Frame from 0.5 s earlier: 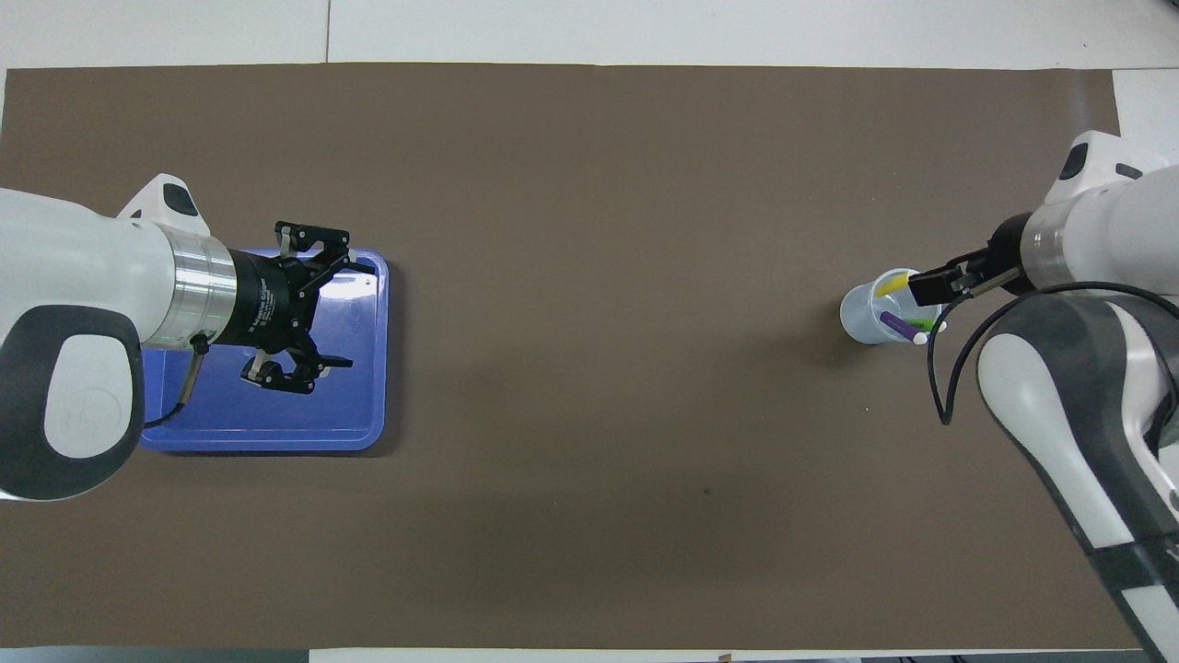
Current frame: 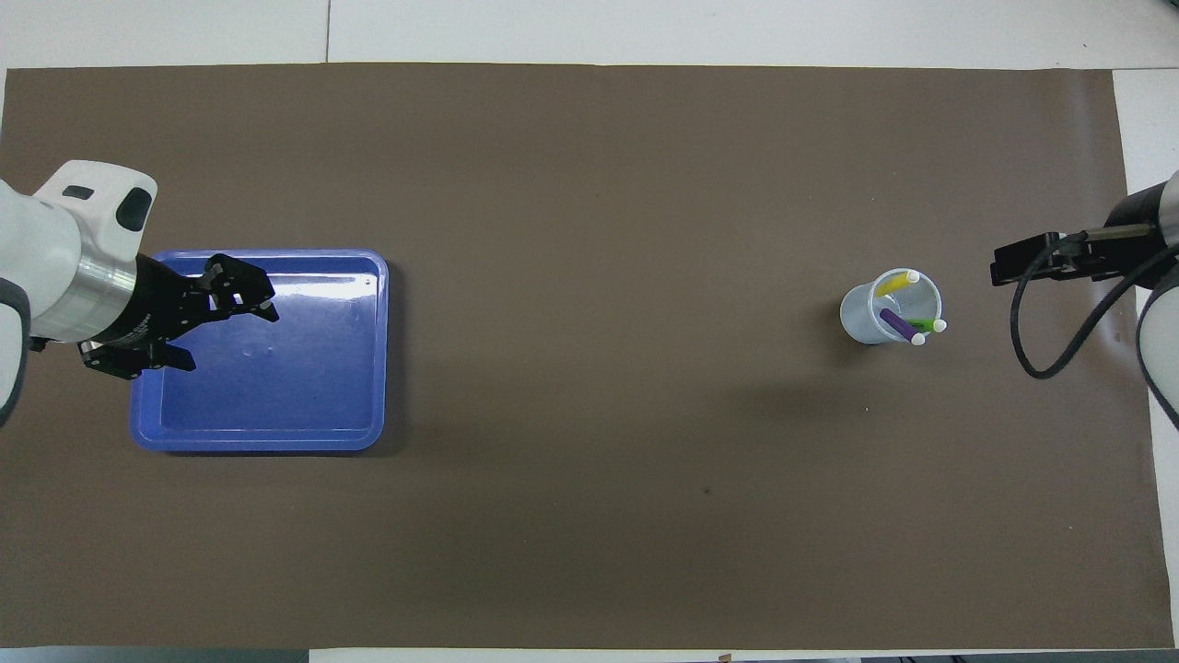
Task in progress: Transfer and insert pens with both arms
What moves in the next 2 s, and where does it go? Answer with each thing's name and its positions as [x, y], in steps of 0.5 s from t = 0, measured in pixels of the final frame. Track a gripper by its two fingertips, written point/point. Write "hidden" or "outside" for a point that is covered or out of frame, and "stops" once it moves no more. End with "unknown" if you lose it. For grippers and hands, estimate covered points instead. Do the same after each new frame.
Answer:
robot's left gripper: [271, 312]/[195, 358] [194, 325]/[91, 347] [196, 329]/[92, 345] [196, 287]/[94, 303] [195, 285]/[92, 301]
robot's right gripper: [1090, 270]/[997, 275] [1124, 298]/[1024, 296] [1123, 314]/[1022, 313] [1140, 308]/[1036, 307] [1148, 305]/[1042, 304]

